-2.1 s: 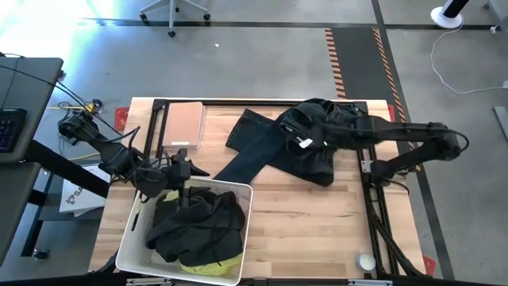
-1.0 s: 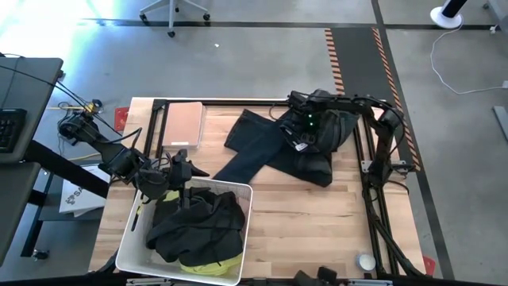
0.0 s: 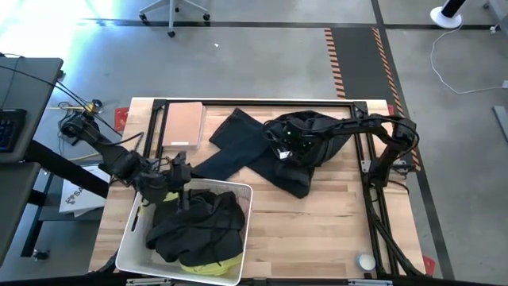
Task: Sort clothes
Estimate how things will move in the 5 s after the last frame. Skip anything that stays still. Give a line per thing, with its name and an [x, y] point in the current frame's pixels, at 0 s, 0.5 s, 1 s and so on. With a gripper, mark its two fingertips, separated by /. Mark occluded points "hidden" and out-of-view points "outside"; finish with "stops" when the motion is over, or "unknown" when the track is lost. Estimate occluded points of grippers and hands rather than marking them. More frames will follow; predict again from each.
dark blue jeans: [276, 151] [258, 141] [262, 107] [288, 79] [314, 71] [325, 74] [312, 85] [274, 127] [234, 119] [212, 134] [208, 175]
robot's left gripper: [208, 177]/[209, 189] [191, 161]/[192, 174] [183, 149]/[185, 161] [183, 136]/[189, 147] [198, 120]/[204, 132] [246, 125]/[245, 140] [280, 148]/[271, 162] [212, 186]/[193, 194] [169, 167]/[154, 178] [180, 166]/[173, 175] [175, 183]/[176, 190]
robot's right gripper: [298, 151]/[299, 148] [290, 128]/[291, 127] [296, 82]/[297, 79] [300, 48]/[300, 42] [356, 30]/[356, 24] [347, 37]/[347, 30] [327, 34]/[327, 28] [320, 29]/[319, 24] [277, 47]/[277, 42] [227, 73]/[226, 70] [188, 167]/[187, 164]

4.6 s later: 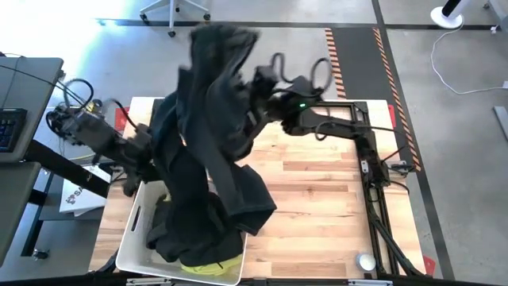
dark blue jeans: [208, 137] [208, 184] [210, 193] [201, 200] [192, 207] [192, 207] [192, 207] [189, 212] [184, 220] [183, 222] [180, 222]
robot's left gripper: [184, 169]/[180, 177] [168, 186]/[168, 194] [159, 176]/[159, 183] [164, 144]/[163, 153] [176, 159]/[177, 169] [195, 124]/[197, 127] [218, 151]/[218, 151] [192, 181]/[192, 181] [186, 200]/[186, 200] [195, 183]/[195, 183] [187, 198]/[187, 198]
robot's right gripper: [213, 87]/[212, 85] [186, 176]/[185, 173] [188, 193]/[187, 190] [179, 202]/[178, 198] [207, 216]/[199, 200] [259, 198]/[255, 179] [277, 199]/[276, 182] [285, 198]/[287, 181] [282, 188]/[284, 171] [287, 190]/[288, 174] [246, 218]/[242, 202]

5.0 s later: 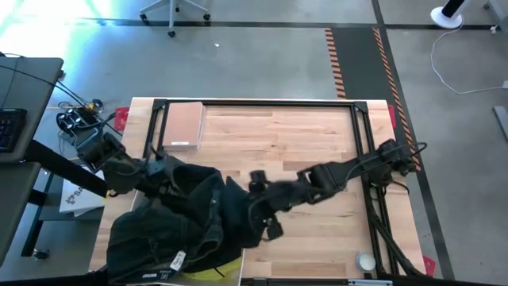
dark blue jeans: [180, 222] [180, 222] [181, 221] [195, 211] [184, 215] [181, 212] [182, 207] [188, 218] [192, 227] [191, 210] [190, 191]
white laundry basket with clothes: [183, 235] [185, 234] [187, 231] [197, 220] [194, 218] [192, 213] [192, 210] [197, 222] [201, 232] [201, 216] [201, 198]
robot's left gripper: [187, 198]/[187, 198] [197, 195]/[197, 195] [201, 201]/[201, 201] [221, 189]/[221, 189] [216, 178]/[216, 178] [191, 161]/[191, 161] [172, 149]/[172, 149] [189, 172]/[189, 172] [197, 194]/[197, 194] [200, 168]/[200, 168] [187, 122]/[187, 122]
robot's right gripper: [246, 218]/[242, 202] [216, 219]/[211, 205] [224, 213]/[217, 197] [253, 198]/[250, 182] [228, 208]/[225, 194] [220, 201]/[219, 187] [217, 183]/[220, 167] [226, 170]/[230, 155] [228, 171]/[232, 156] stops

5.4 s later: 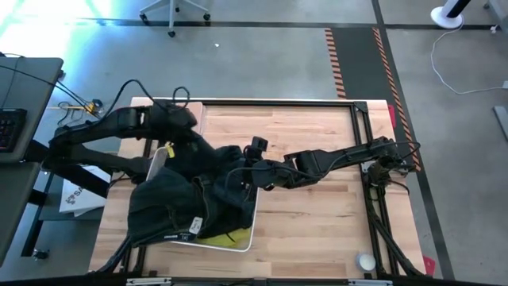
dark blue jeans: [190, 191] [189, 203] [195, 198] [195, 199] [194, 204] [195, 204] [199, 199] [203, 195] [201, 192] [199, 192] [194, 198]
robot's left gripper: [200, 137]/[200, 137] [201, 168]/[201, 168] [206, 164]/[206, 164] [222, 159]/[222, 159] [234, 178]/[234, 178] [236, 174]/[236, 174] [187, 192]/[187, 192] [179, 203]/[179, 203] [179, 194]/[179, 194] [223, 174]/[223, 174] [227, 181]/[227, 181]
robot's right gripper: [230, 172]/[234, 157] [232, 175]/[235, 160] [232, 175]/[235, 160] [235, 175]/[239, 159] [257, 175]/[264, 160] stops

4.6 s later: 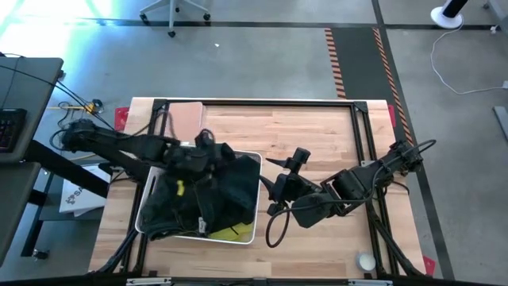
dark blue jeans: [199, 192] [193, 197] [189, 194] [187, 200] [182, 228] [182, 234] [181, 234] [179, 232] stops
white laundry basket with clothes: [200, 193] [196, 194] [193, 191] [192, 197] [187, 226] [187, 233] [187, 232] [184, 231] [181, 227] [179, 229] [179, 232]
robot's left gripper: [227, 163]/[227, 163] [226, 182]/[226, 182] [221, 175]/[221, 175] [202, 189]/[202, 189] [202, 218]/[202, 218] [202, 227]/[202, 227] [203, 221]/[203, 221] [202, 210]/[202, 210] [202, 205]/[202, 205] stops
robot's right gripper: [259, 174]/[267, 159] [260, 174]/[267, 159] [261, 175]/[268, 160] [261, 178]/[268, 163] [262, 175]/[268, 160] [262, 175]/[268, 160] [265, 198]/[266, 183] [243, 220]/[239, 206] [252, 210]/[250, 194] [236, 167]/[240, 156] [233, 189]/[233, 177]

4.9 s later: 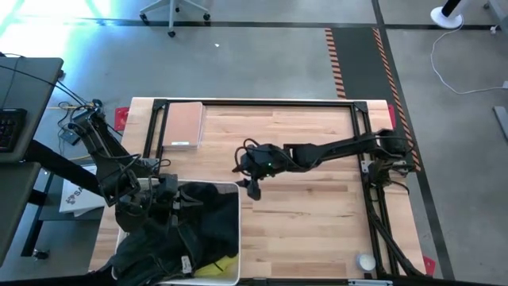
robot's left gripper: [204, 204]/[204, 204] [203, 197]/[203, 197] [182, 149]/[182, 149] [181, 142]/[181, 142] [196, 145]/[196, 145] [206, 138]/[206, 138] [194, 147]/[194, 147] [198, 157]/[198, 157] stops
robot's right gripper: [232, 187]/[233, 175] [238, 181]/[238, 167] [281, 163]/[283, 154] [303, 155]/[303, 154] [305, 155]/[305, 155] [306, 155]/[306, 155] [305, 163]/[305, 163] [292, 177]/[292, 177] [310, 174]/[310, 174] [302, 179]/[302, 179] [308, 183]/[308, 183]

